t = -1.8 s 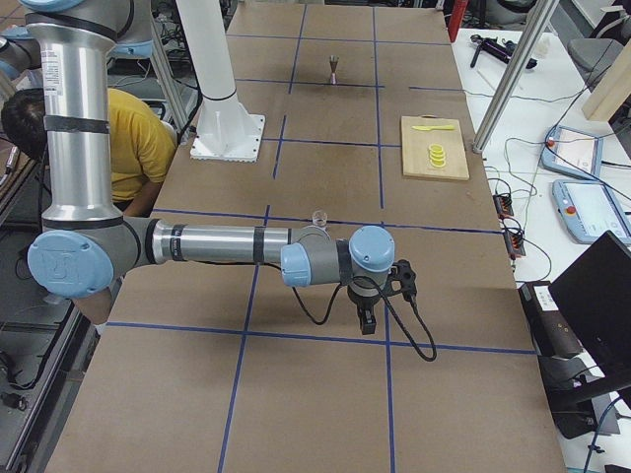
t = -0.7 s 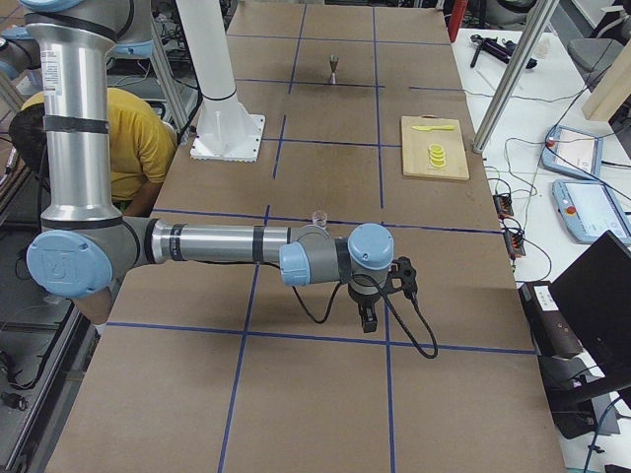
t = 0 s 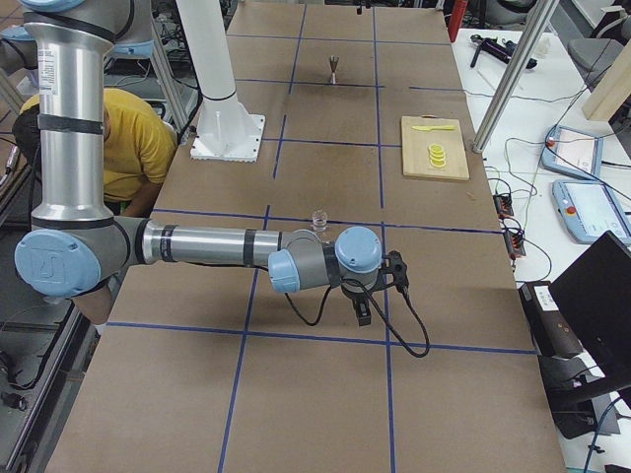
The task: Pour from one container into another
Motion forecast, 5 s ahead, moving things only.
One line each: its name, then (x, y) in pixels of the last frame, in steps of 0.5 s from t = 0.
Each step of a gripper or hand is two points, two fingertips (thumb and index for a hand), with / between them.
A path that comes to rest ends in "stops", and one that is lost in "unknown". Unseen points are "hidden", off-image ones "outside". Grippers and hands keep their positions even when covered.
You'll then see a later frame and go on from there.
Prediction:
robot's left gripper: (365, 14)/(356, 20) (361, 30)/(353, 35) (353, 37)/(345, 43) (344, 47)/(338, 54) (334, 53)/(330, 62) (332, 57)/(328, 66) (336, 64)/(332, 75) (337, 69)/(335, 79) (335, 72)/(333, 81) stops
robot's right gripper: (354, 283)/(361, 317) (348, 278)/(357, 311) (346, 271)/(354, 304) stops

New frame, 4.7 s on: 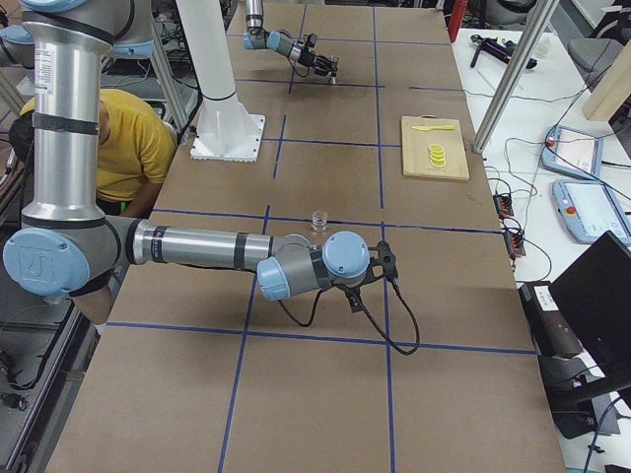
robot's right gripper: (345, 268)/(354, 301) (345, 268)/(354, 301) (345, 268)/(354, 301) (345, 268)/(354, 301) (345, 267)/(354, 300) (347, 244)/(360, 275) (352, 206)/(366, 233) (337, 185)/(349, 209) (322, 183)/(332, 203) (305, 181)/(309, 200) (301, 194)/(303, 215)

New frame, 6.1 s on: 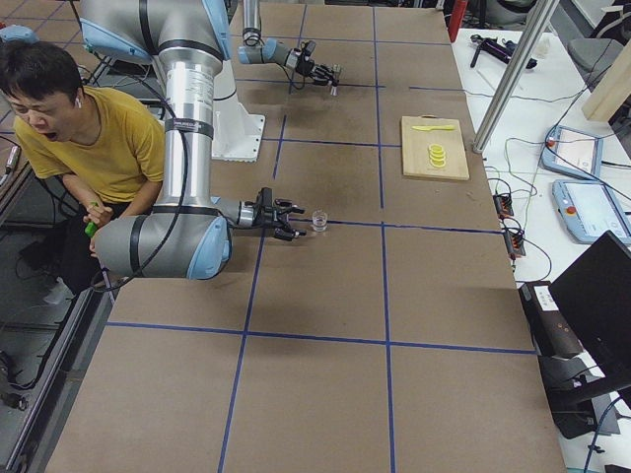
small clear glass cup: (319, 221) (319, 221) (319, 221) (319, 221) (325, 199) (332, 177) (339, 152) (347, 124) (356, 97) (357, 92) (359, 86)
metal jigger: (335, 80) (335, 80) (335, 80) (335, 80) (335, 80) (334, 81) (336, 83) (341, 88) (346, 93) (347, 103) (348, 112)
hand on the left: (101, 208)/(99, 219) (100, 208)/(98, 218) (99, 209)/(97, 217) (98, 209)/(96, 217) (100, 211)/(96, 219) (101, 213)/(96, 221) (103, 215)/(97, 223) (105, 218)/(98, 225) stops
hand on the right: (93, 236)/(92, 253) (89, 232)/(86, 247) (86, 227)/(81, 240) (82, 223)/(75, 234) (83, 223)/(79, 235) (85, 223)/(83, 236) (86, 225)/(86, 238) (88, 229)/(87, 241) (89, 232)/(89, 244) stops
robot's left gripper: (337, 87)/(335, 90) (336, 87)/(335, 90) (337, 87)/(336, 90) (337, 87)/(336, 90) (337, 87)/(336, 90) (337, 87)/(336, 89) (336, 90)/(334, 93) (339, 93)/(338, 96) (349, 105)/(347, 108) (350, 121)/(348, 124) (350, 124)/(348, 127)
robot's right gripper: (306, 213)/(307, 233) (316, 216)/(317, 236) (321, 217)/(321, 236) (323, 218)/(323, 234) (328, 214)/(328, 224) (335, 185)/(336, 195) (344, 153)/(346, 162) (352, 122)/(355, 130) (357, 104)/(361, 110) (360, 89)/(365, 94) (360, 91)/(366, 93)

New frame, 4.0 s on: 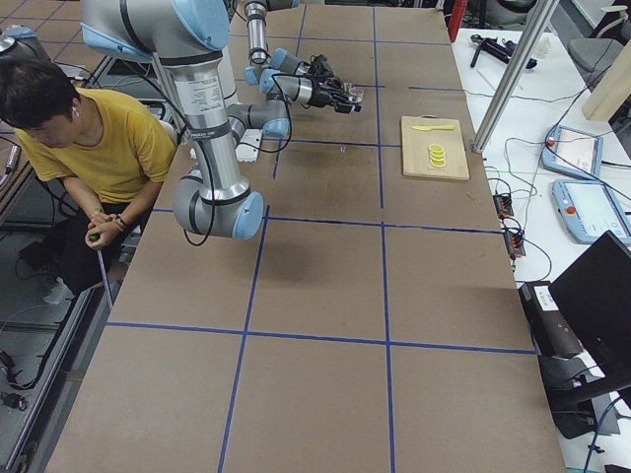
metal jigger: (346, 94) (347, 103) (348, 112) stops
hand on the left: (107, 221)/(99, 228) (106, 221)/(98, 228) (105, 222)/(97, 228) (105, 223)/(100, 230) (107, 225)/(107, 232) (108, 227)/(113, 234) stops
hand on the right: (89, 233)/(89, 244) (88, 234)/(88, 245) (88, 235)/(88, 245) (83, 216)/(80, 226) (74, 178)/(66, 188) (67, 152)/(56, 162) (67, 156)/(56, 166) (69, 155)/(62, 166) (71, 154)/(67, 166) stops
robot's left gripper: (349, 105)/(347, 108) (350, 121)/(348, 124) stops
robot's right gripper: (357, 103)/(361, 109) (360, 89)/(365, 94) (360, 91)/(366, 93) (360, 93)/(366, 94) (358, 97)/(364, 97) (356, 98)/(363, 96) (356, 98)/(364, 95) (356, 99)/(364, 94) stops

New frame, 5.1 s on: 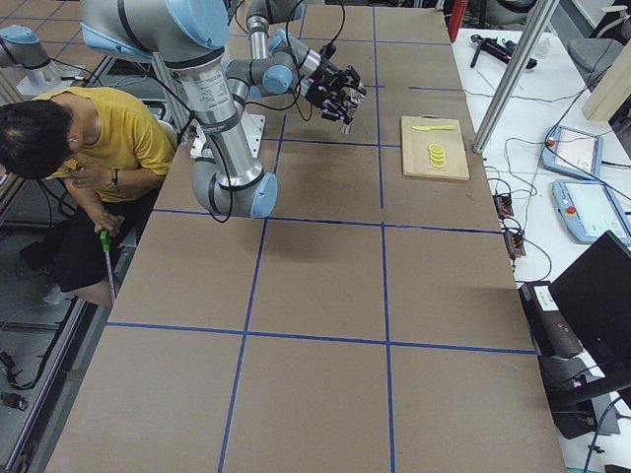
small clear glass cup: (357, 94) (357, 94) (357, 94) (358, 91) (357, 98) (357, 110) (356, 120) stops
metal jigger: (349, 116) (349, 116) (349, 115) (351, 111) (350, 98) (348, 80) (346, 64) (344, 60) (341, 56) stops
hand on the left: (109, 227)/(114, 233) (109, 227)/(114, 233) (109, 226)/(114, 233) (109, 226)/(114, 233) (110, 224)/(112, 231) (111, 221)/(109, 229) (112, 219)/(106, 227) (111, 218)/(105, 226) (110, 217)/(104, 225) (109, 217)/(104, 225) (110, 221)/(116, 229)
hand on the right: (75, 158)/(67, 171) (74, 159)/(66, 170) (73, 160)/(65, 169) (73, 157)/(64, 166) (78, 179)/(69, 187) (86, 211)/(78, 217) (93, 236)/(86, 242) (92, 234)/(85, 240) (91, 232)/(84, 238) (86, 217)/(78, 222) (62, 132)/(40, 128)
robot's left gripper: (351, 125)/(348, 127) (351, 125)/(349, 127) (351, 124)/(349, 127) (352, 121)/(350, 123) (354, 108)/(351, 111) (351, 90)/(349, 92) (347, 68)/(345, 71) (344, 51)/(343, 53) (342, 55)/(340, 57) (337, 60)/(336, 62) (336, 61)/(335, 63)
robot's right gripper: (357, 104)/(366, 95) (358, 104)/(366, 95) (358, 105)/(366, 97) (357, 100)/(363, 98) (357, 108)/(361, 114) (356, 123)/(360, 129) (356, 127)/(359, 133) stops

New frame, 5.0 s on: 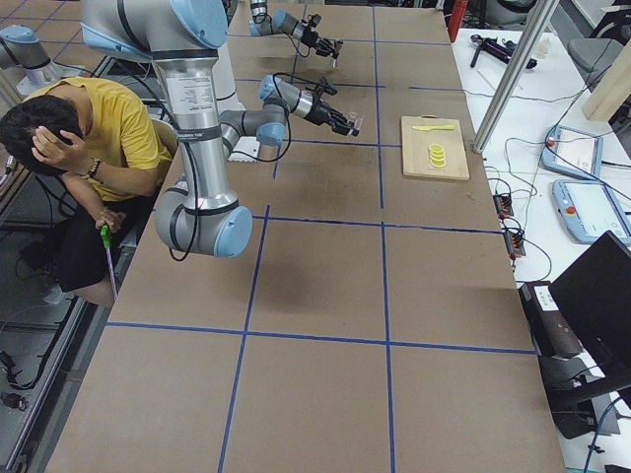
small clear glass cup: (355, 123) (355, 123) (355, 122) (355, 122) (355, 122) (355, 122) (355, 121) (355, 119) (355, 118) (352, 138) (349, 168)
hand on the right: (62, 132)/(39, 128) (61, 134)/(42, 132) (59, 136)/(44, 136) (59, 138)/(46, 139) (60, 139)/(47, 139) (60, 138)/(45, 137) (61, 140)/(43, 142) (63, 147)/(49, 147) (61, 156)/(50, 164) (62, 165)/(52, 174) (65, 172)/(55, 182)
robot's left gripper: (336, 61)/(335, 63) (334, 64)/(333, 66) (332, 65)/(331, 67) (331, 66)/(330, 68) (331, 63)/(328, 69) (331, 63)/(327, 69) (328, 65)/(322, 72) (323, 61)/(316, 68) (318, 57)/(311, 64) (315, 41)/(307, 49) (330, 25)/(320, 35)
robot's right gripper: (355, 128)/(359, 134) (355, 128)/(359, 135) (355, 128)/(358, 134) (355, 127)/(358, 134) (355, 127)/(358, 134) (355, 127)/(358, 133) (355, 126)/(359, 133) (355, 124)/(359, 131) (355, 123)/(359, 130) (354, 131)/(358, 137) (350, 160)/(353, 168)

